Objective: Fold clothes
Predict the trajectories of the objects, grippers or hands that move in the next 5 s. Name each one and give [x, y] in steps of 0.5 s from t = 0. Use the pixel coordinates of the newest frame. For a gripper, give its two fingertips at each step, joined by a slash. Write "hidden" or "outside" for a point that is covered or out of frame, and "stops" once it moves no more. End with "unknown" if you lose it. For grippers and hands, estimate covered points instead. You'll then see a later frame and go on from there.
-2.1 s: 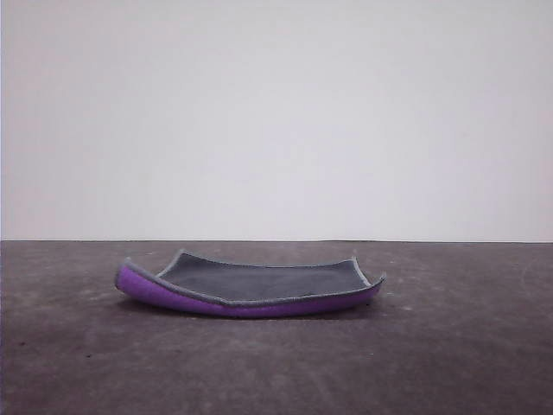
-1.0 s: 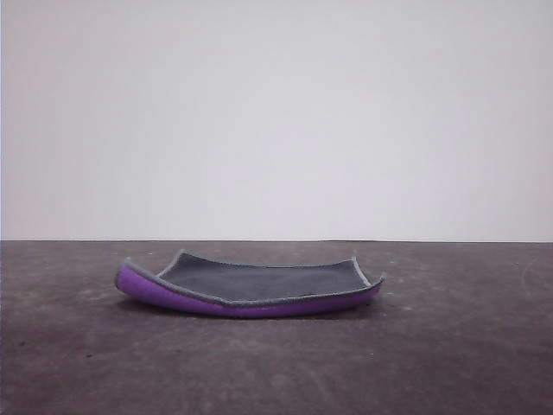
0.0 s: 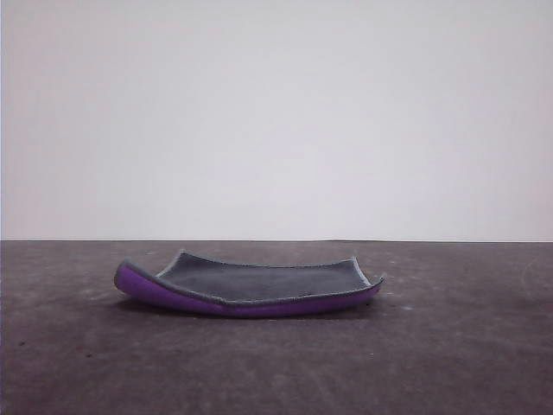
purple and gray cloth: [250, 286] [250, 286] [250, 286] [250, 286] [250, 286] [250, 286] [250, 286] [250, 286] [250, 286] [251, 281] [252, 265]
robot's left gripper: outside [36, 112]/[36, 112] [44, 131]/[68, 117] [103, 176]/[122, 158] [157, 215]/[174, 200] [169, 257]/[185, 243] [181, 253]/[197, 240] [180, 265]/[197, 253] [190, 257]/[190, 257] [193, 248]/[193, 248] [174, 216]/[174, 216]
robot's right gripper: outside [517, 107]/[517, 107] [485, 107]/[525, 123] [426, 161]/[460, 180] [361, 205]/[391, 224] [343, 223]/[371, 242] [335, 245]/[362, 264] [316, 250]/[344, 269] [333, 258]/[333, 258] [332, 254]/[333, 254] [350, 226]/[350, 226]

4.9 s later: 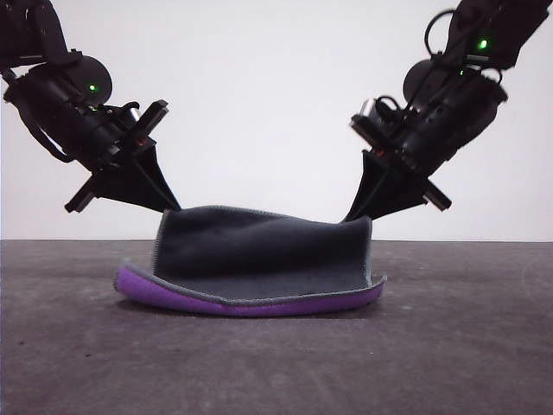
purple and gray cloth: [252, 265] [251, 269] [247, 272] [243, 274] [241, 277] [248, 293] stops
robot's left gripper: [180, 213]/[180, 212] [161, 221]/[161, 221] [157, 224]/[157, 224] [141, 238]/[170, 212] [133, 227]/[162, 202] [106, 155]/[136, 134] [78, 92]/[109, 72] stops
robot's right gripper: [346, 225]/[346, 225] [350, 238]/[351, 238] [349, 241]/[349, 241] [333, 226]/[372, 259] [338, 212]/[374, 242] [364, 200]/[402, 230] [404, 93]/[443, 114] [475, 44]/[525, 67] [421, 206]/[473, 240] [362, 235]/[401, 279] [324, 259]/[357, 298]

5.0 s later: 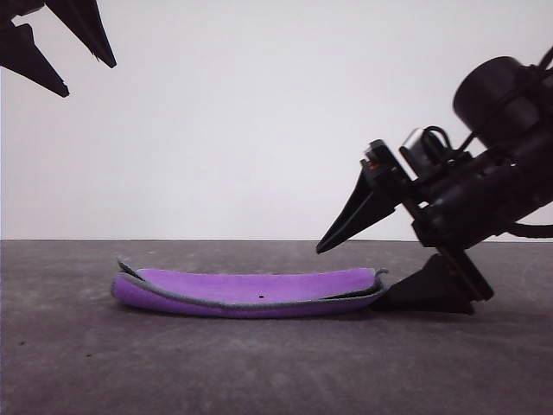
purple and gray cloth: [248, 293] [244, 291] [226, 282] [209, 277] [201, 274] [193, 270] [192, 282] stops
robot's left gripper: [77, 88]/[109, 68] [75, 88]/[107, 68] [75, 88]/[107, 68] [75, 88]/[107, 68] [68, 89]/[101, 69] [66, 89]/[99, 70] [66, 89]/[99, 70] [64, 89]/[97, 70] [59, 93]/[92, 73] [40, 46]/[73, 23] [48, 38]/[48, 38]
robot's right gripper: [324, 259]/[357, 298] [341, 273]/[344, 276] [285, 227]/[286, 227] [224, 232]/[224, 232] [160, 235]/[161, 235] [156, 224]/[156, 224] [139, 207]/[172, 243] [204, 184]/[204, 184] [269, 154]/[292, 177] [437, 97]/[475, 108] [540, 24]/[540, 25]

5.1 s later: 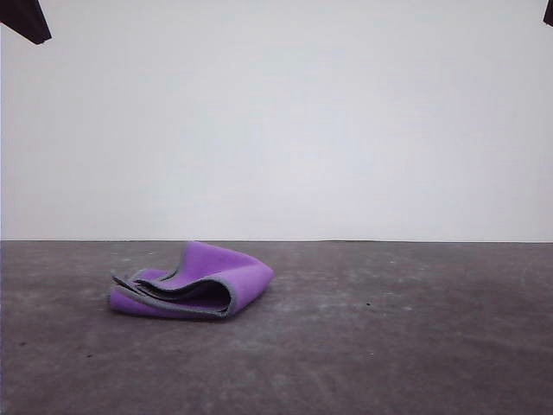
robot's left gripper: [47, 38]/[48, 38] [20, 58]/[21, 57] outside outside outside outside outside stops
robot's right gripper: [542, 22]/[543, 22] outside outside outside outside outside outside outside outside outside outside

